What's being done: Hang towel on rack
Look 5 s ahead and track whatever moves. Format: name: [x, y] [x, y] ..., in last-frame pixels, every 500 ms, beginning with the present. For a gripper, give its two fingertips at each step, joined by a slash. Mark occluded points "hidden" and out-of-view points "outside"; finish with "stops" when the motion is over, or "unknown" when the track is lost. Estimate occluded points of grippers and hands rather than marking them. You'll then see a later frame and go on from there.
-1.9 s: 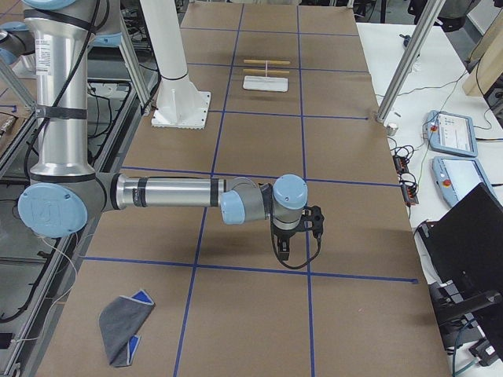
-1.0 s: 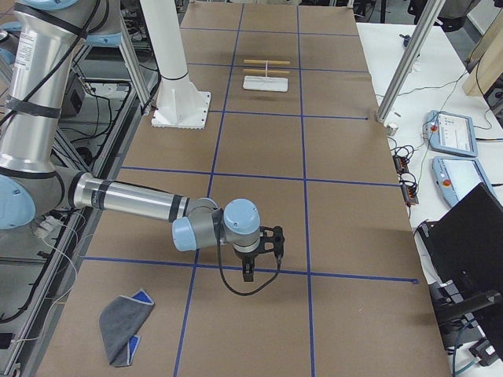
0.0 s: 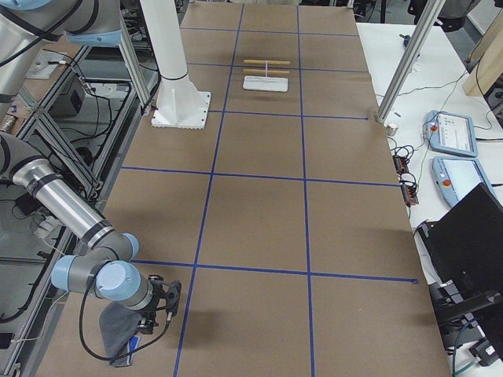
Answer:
robot's right gripper: [163, 293]/[157, 323] [151, 310]/[140, 340] [147, 316]/[132, 346] [134, 325]/[119, 353] [127, 327]/[113, 356] [126, 332]/[110, 361] [123, 334]/[106, 362] [119, 337]/[101, 364] [117, 341]/[99, 367] [116, 344]/[99, 370] [116, 347]/[100, 370]

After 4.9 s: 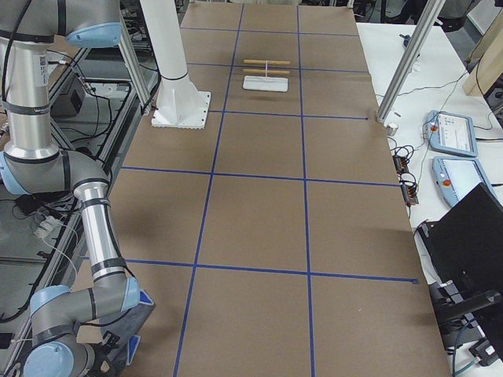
grey and blue towel: [126, 326] [125, 331] [127, 342] [164, 337] [218, 323] [264, 271] [301, 222] [305, 190] [309, 158] [305, 132] [300, 108]
robot's left gripper: outside outside outside outside outside outside outside outside/[305, 2] [307, 18]/[311, 20] [298, 34]/[308, 32] [288, 49]/[303, 45]
robot's right gripper: [116, 346]/[100, 370] [111, 358]/[109, 360] [115, 365]/[114, 366] [133, 360]/[133, 361] [216, 323]/[216, 325] [289, 256]/[289, 257] [312, 209]/[312, 210] [318, 175]/[318, 176] [317, 145]/[317, 146] [309, 115]/[310, 116] [303, 89]/[303, 90]

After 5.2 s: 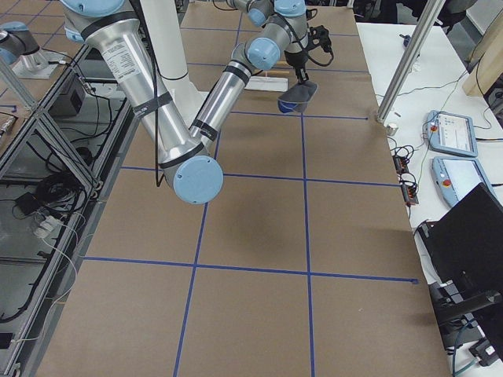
grey and blue towel: [298, 97] [292, 87] [286, 79] [284, 77] [283, 75] [280, 74] [278, 73] [275, 73] [270, 69] [266, 65] [265, 63]
robot's left gripper: [286, 55]/[302, 51] [283, 72]/[298, 66] [283, 77]/[299, 72] [283, 77]/[300, 72] [286, 78]/[296, 74] [290, 76]/[290, 76] [288, 69]/[289, 69] [286, 63]/[286, 63] [274, 55]/[274, 55] [270, 53]/[270, 52] [271, 48]/[271, 48]
robot's right gripper: [301, 83]/[301, 83] [293, 73]/[293, 74] [287, 64]/[288, 64] [283, 60]/[283, 60] [282, 59]/[282, 60] [284, 61]/[286, 64] [285, 63]/[294, 78] [299, 81]/[307, 98] [308, 108]/[313, 125] [311, 114]/[315, 131] [313, 114]/[317, 131]

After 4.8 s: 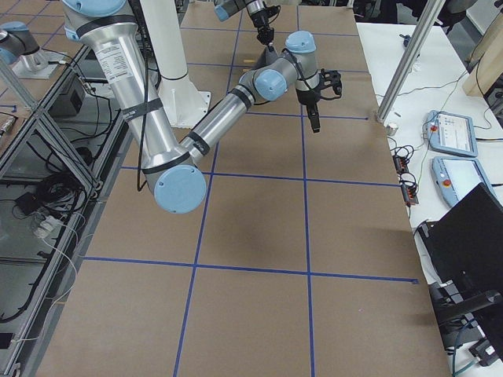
robot's left gripper: [270, 51]/[270, 51] [272, 45]/[272, 45] [273, 45]/[274, 45] [273, 47]/[274, 47] [272, 48]/[273, 47] [270, 48]/[275, 47] [273, 40]/[282, 39] [286, 19]/[290, 22] [288, 7]/[287, 14] [286, 5]/[284, 12] [281, 5]/[279, 10]
robot's right gripper: [312, 114]/[316, 131] [313, 114]/[317, 131] [314, 115]/[318, 132] [314, 117]/[318, 134] [315, 128]/[318, 145] [310, 141]/[313, 158] [307, 151]/[309, 168] [305, 164]/[309, 183] [299, 187]/[303, 210] [292, 203]/[296, 227] [292, 205]/[295, 229]

